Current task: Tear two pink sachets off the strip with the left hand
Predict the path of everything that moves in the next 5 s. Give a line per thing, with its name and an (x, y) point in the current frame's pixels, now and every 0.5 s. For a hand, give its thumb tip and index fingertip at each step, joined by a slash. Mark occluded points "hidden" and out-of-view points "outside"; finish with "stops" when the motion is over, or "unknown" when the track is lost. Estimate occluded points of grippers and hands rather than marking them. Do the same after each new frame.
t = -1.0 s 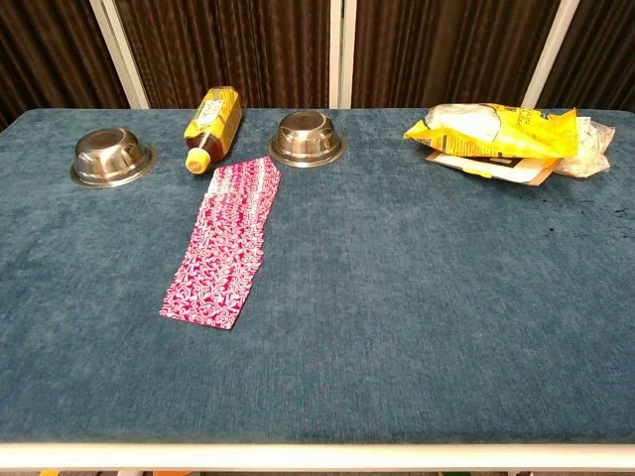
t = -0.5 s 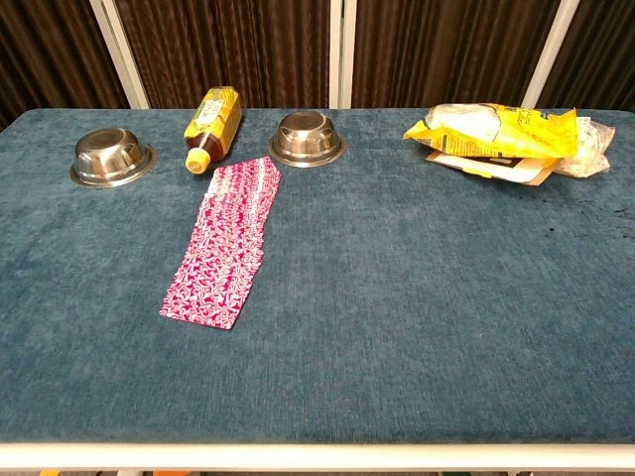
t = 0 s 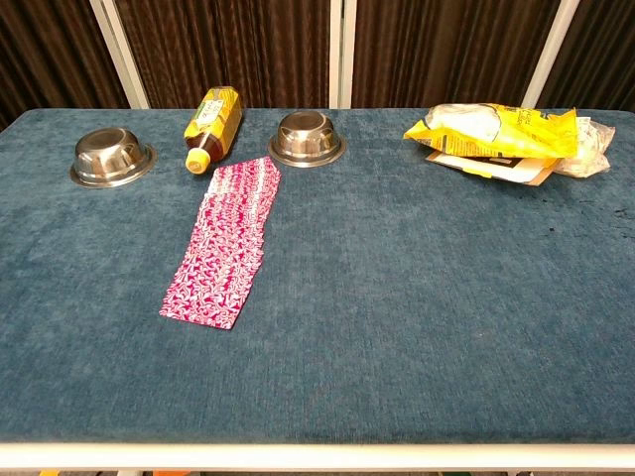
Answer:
pink patterned sachet: (203, 302) (203, 302) (203, 302) (203, 302) (204, 303) (175, 293) (127, 273) (90, 259) (83, 254) stops
pink patterned sachet: (206, 295) (206, 295) (206, 295) (206, 295) (206, 295) (197, 291) (194, 288) (195, 288) (195, 288) (196, 288) (198, 293)
left robot hand: outside (12, 311)/(94, 255) (72, 324)/(150, 273) (137, 335)/(208, 293) (154, 347)/(225, 306) (126, 338)/(193, 297) (78, 319)/(145, 278) (47, 293)/(110, 254) (51, 279)/(116, 237) (88, 332)/(161, 288) (110, 338)/(178, 294)

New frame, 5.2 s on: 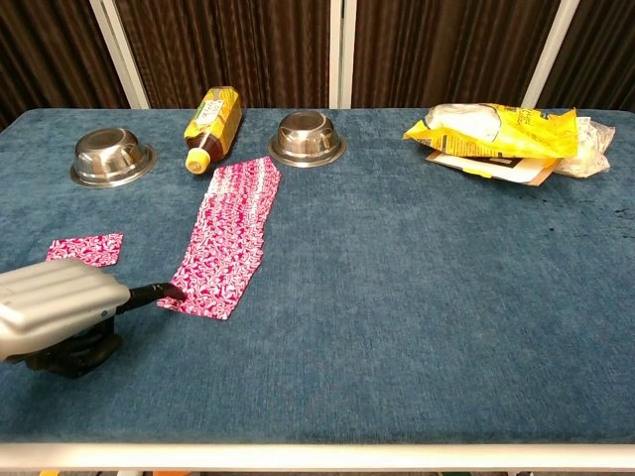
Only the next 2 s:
pink patterned sachet: (199, 295) (231, 331) (261, 353) (290, 357) (315, 351)
left robot hand: (119, 341)/(185, 297) (140, 371)/(213, 328) (170, 398)/(246, 354) (206, 404)/(280, 357) (233, 379)/(304, 331)

